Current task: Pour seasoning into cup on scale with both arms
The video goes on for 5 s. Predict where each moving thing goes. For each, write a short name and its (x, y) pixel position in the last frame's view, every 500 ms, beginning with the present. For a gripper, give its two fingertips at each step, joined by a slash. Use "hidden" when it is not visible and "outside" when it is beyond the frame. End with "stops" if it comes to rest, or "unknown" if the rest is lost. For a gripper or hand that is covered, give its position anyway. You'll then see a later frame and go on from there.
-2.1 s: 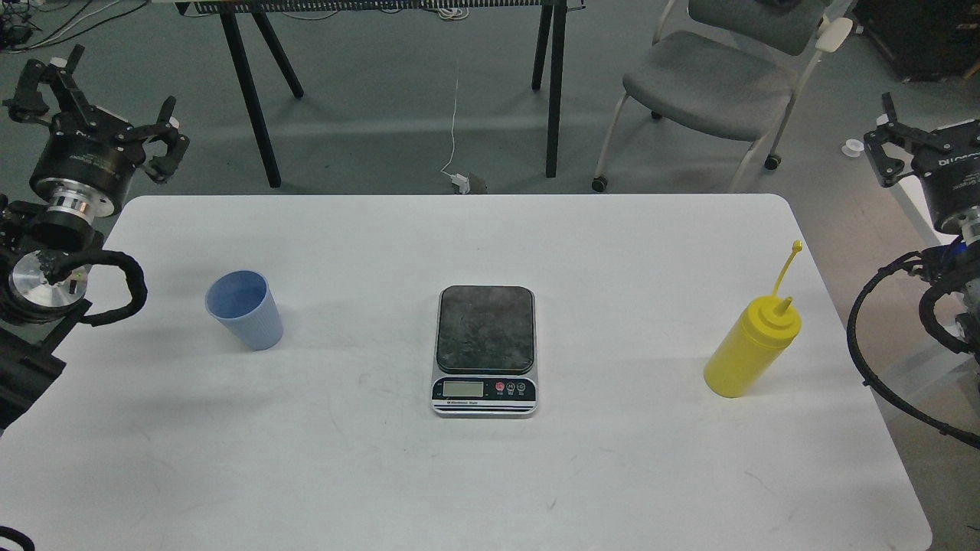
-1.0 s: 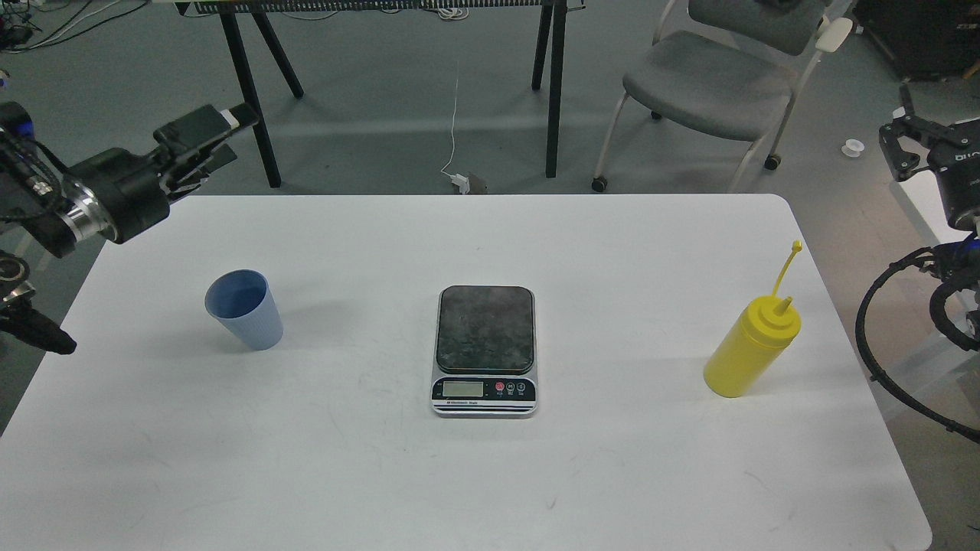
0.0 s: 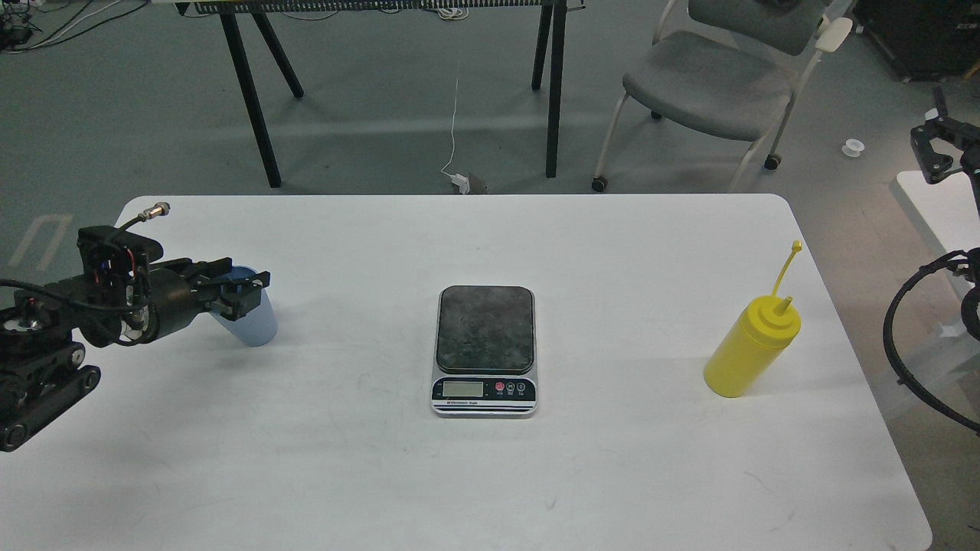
blue plastic cup: (242, 306) (241, 306) (248, 303) (293, 277) (443, 246) (461, 273) (480, 299) stops
robot's left gripper: (268, 280)/(233, 266) (263, 270)/(227, 255) (235, 277)/(231, 276) (255, 255)/(253, 254) (460, 224)/(458, 223) (488, 272)/(484, 269) (485, 278)/(452, 254) (451, 73)/(428, 116) outside/(298, 57) outside/(281, 52) outside/(280, 53)
robot's right gripper: outside/(946, 84) outside/(948, 84) outside/(952, 84) outside/(964, 84) outside outside outside outside/(969, 203) (923, 330)/(844, 346) (820, 358)/(751, 375) (806, 341)/(738, 355)

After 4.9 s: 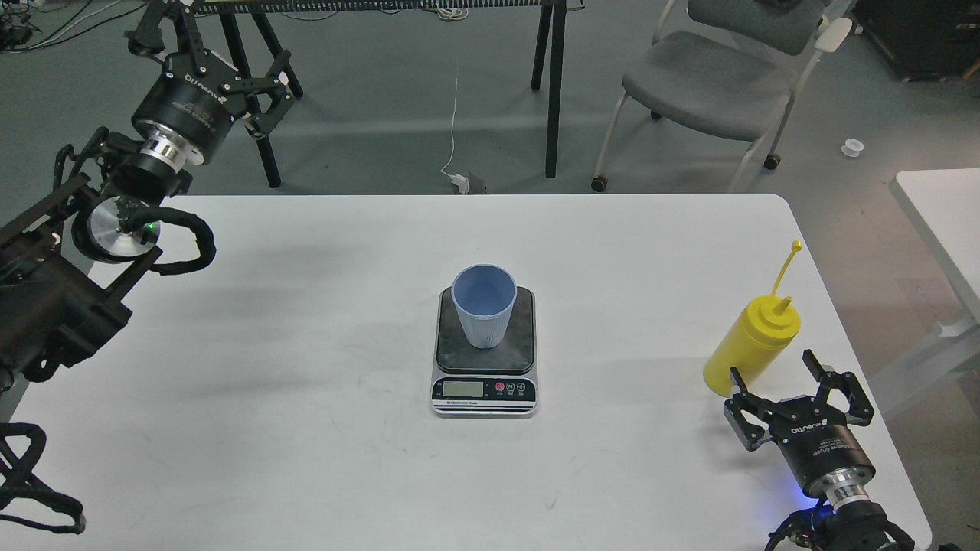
yellow squeeze bottle: (752, 346) (754, 337) (757, 328) (787, 192) (683, 93) (561, 85) (485, 128) (466, 158) (533, 148) (667, 111) (721, 171)
robot's left gripper: outside/(281, 52) outside/(278, 54) outside/(267, 52) (188, 2)/(259, 63) (166, 57)/(238, 108) (163, 63)/(234, 113) (163, 63)/(234, 113) (166, 65)/(237, 115) stops
robot's right gripper: (806, 351)/(738, 365) (797, 337)/(730, 349) (766, 313)/(730, 319) (829, 189)/(791, 200) (678, 51)/(656, 81) (518, 86)/(529, 99) (426, 175)/(445, 162) (427, 195)/(445, 181) (476, 154)/(494, 148) (644, 77)/(641, 103) (736, 129)/(709, 151)

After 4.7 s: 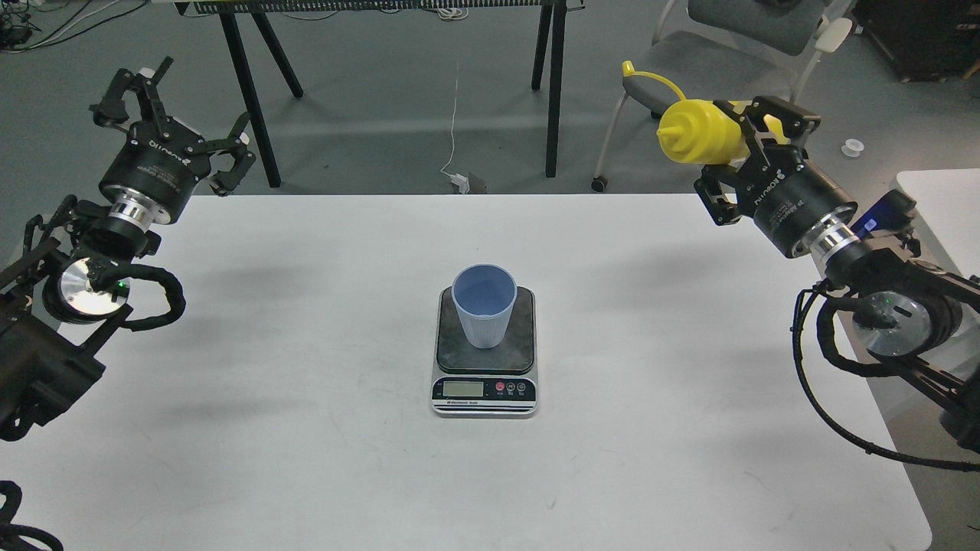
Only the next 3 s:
yellow squeeze bottle: (720, 130) (722, 203) (724, 275) (710, 309) (689, 314) (678, 326) (678, 326)
robot's right gripper: (697, 95)/(683, 123) (738, 154)/(708, 168) (734, 248)/(704, 249) (723, 290)/(691, 290) (708, 301)/(661, 302) (715, 323)/(651, 323) (769, 357)/(699, 366)

